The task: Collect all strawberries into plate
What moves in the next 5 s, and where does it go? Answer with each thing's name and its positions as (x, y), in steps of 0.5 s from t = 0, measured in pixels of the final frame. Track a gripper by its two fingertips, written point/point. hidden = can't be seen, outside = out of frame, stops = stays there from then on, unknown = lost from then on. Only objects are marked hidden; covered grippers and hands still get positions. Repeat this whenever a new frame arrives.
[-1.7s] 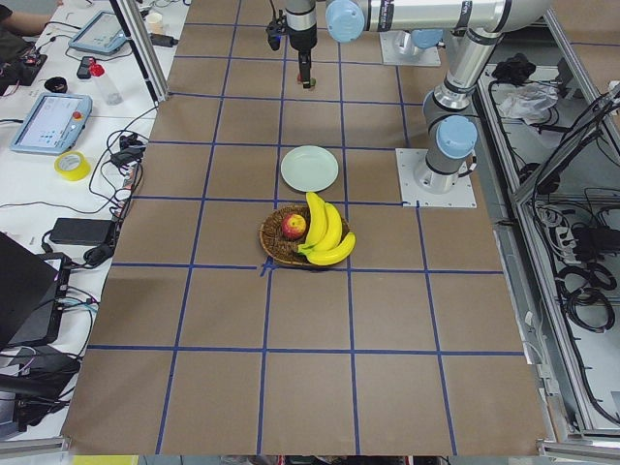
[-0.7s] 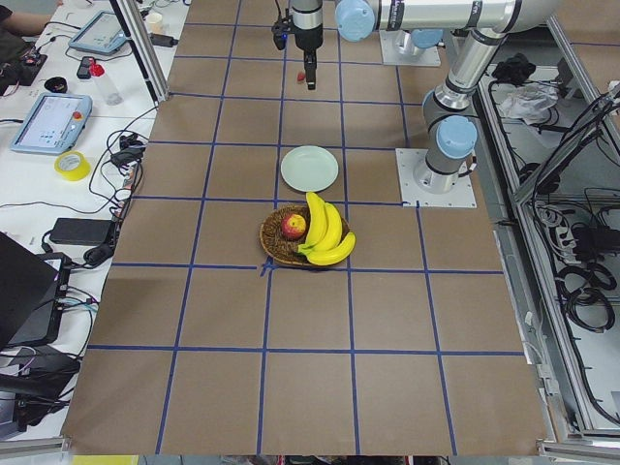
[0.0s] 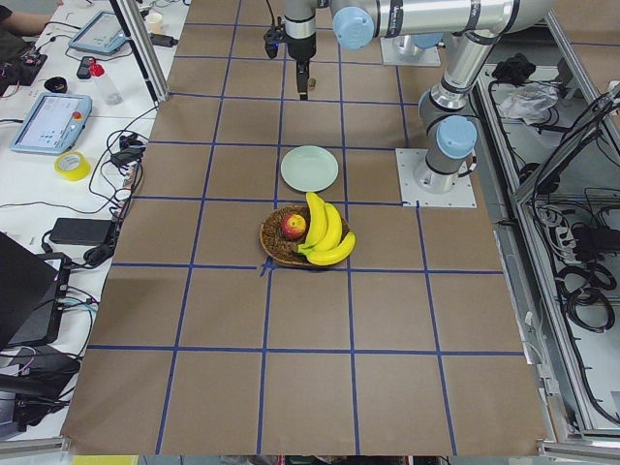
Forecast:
red strawberry: (312, 82) (312, 82) (312, 82) (312, 82) (311, 85) (309, 88) (308, 92) (309, 105) (309, 117) (310, 130) (310, 130)
robot's right gripper: outside (288, 34)/(298, 20) (296, 70)/(309, 58) (307, 84)/(318, 74) (311, 84)/(317, 79) (307, 82)/(311, 79) (306, 99)/(310, 96) (305, 125)/(310, 122) (305, 129)/(316, 121) (297, 101)/(311, 90) (288, 75)/(297, 62)

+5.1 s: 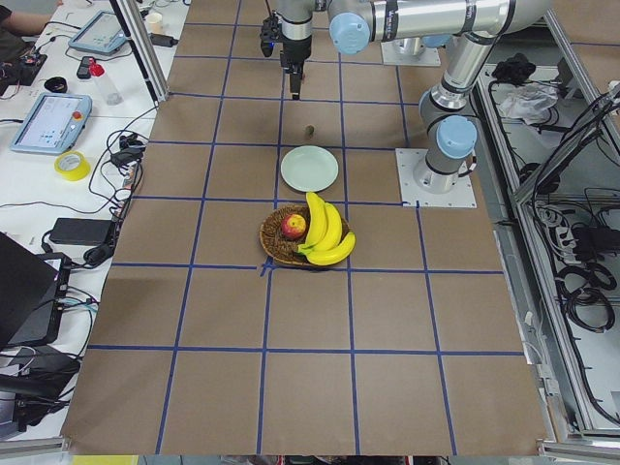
robot's right gripper: (289, 74)/(297, 61) (299, 79)/(302, 65) (301, 82)/(304, 72) (299, 80)/(301, 76) (299, 93)/(303, 90) (304, 113)/(308, 110) (300, 117)/(308, 111) (292, 93)/(300, 82) (290, 54)/(296, 41) (294, 39)/(299, 25) (303, 34)/(305, 21)

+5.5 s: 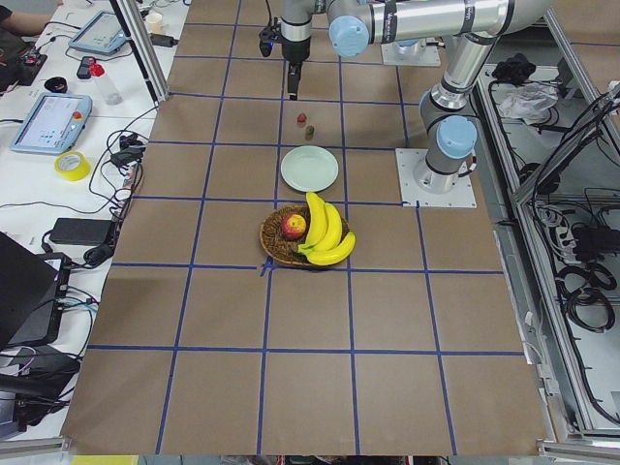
robot's left gripper: (294, 101)/(297, 81) (296, 103)/(299, 83) (296, 103)/(299, 84) (296, 103)/(299, 84) (296, 103)/(299, 84) (297, 103)/(299, 83) (297, 103)/(300, 83) (298, 104)/(300, 84) (298, 104)/(300, 84) (302, 104)/(302, 84) (311, 114)/(308, 95)
robot's right gripper: (308, 38)/(310, 28) (309, 42)/(311, 35) (308, 42)/(309, 39) (305, 42)/(306, 38) (298, 58)/(301, 54) (292, 87)/(296, 84) (294, 108)/(299, 104) (292, 108)/(302, 99) (283, 73)/(292, 62) (278, 26)/(286, 16) outside

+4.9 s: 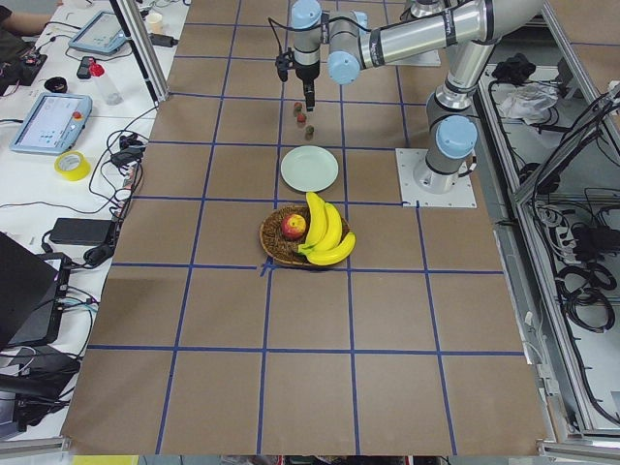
red strawberry: (310, 130) (310, 130) (310, 130) (310, 129) (309, 128) hidden hidden hidden hidden (315, 179) (315, 179)
robot's left gripper: (309, 111)/(307, 92) (318, 126)/(313, 108) (318, 133)/(313, 115) (314, 137)/(310, 121) (313, 134)/(310, 125) (304, 128)/(303, 121) (291, 135)/(290, 128) (304, 161)/(302, 154) (307, 168)/(304, 151) (301, 154)/(298, 133) (299, 127)/(295, 108)

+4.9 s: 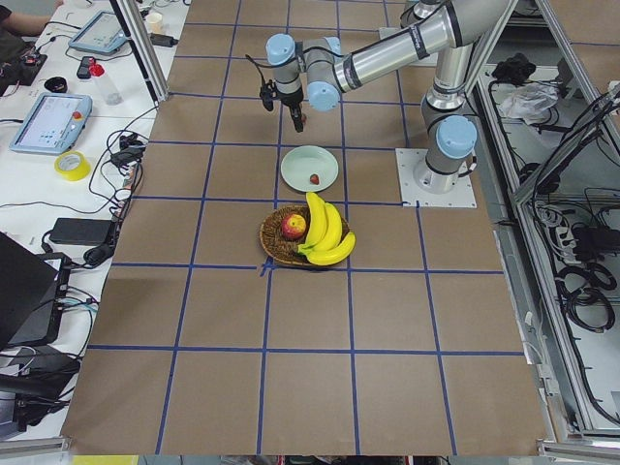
red strawberry: (301, 118) (301, 118) (301, 118) (301, 118) (300, 118) hidden hidden (293, 167) (296, 170) (300, 173) (303, 175)
robot's left gripper: (300, 132)/(296, 113) (300, 120)/(296, 101) (303, 125)/(300, 107) (305, 128)/(303, 111) (306, 127)/(304, 116) (295, 119)/(294, 113) (286, 140)/(286, 133) (297, 166)/(297, 158) (296, 164)/(296, 143) (292, 131)/(293, 112) (292, 107)/(294, 89)

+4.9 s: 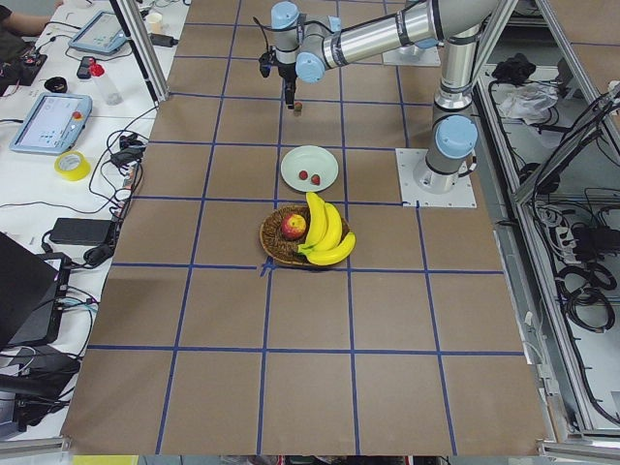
red strawberry: (297, 107) (297, 107) (297, 107) (294, 107) (291, 107) (287, 120) (284, 142) (288, 155) (291, 166) stops
robot's left gripper: (292, 109)/(293, 91) (293, 105)/(295, 88) (295, 116)/(297, 98) (298, 117)/(300, 101) (295, 111)/(296, 105) (286, 125)/(287, 118) (288, 154)/(290, 146) (295, 164)/(298, 152) (289, 157)/(295, 136) (285, 123)/(290, 101) (291, 91)/(296, 70)

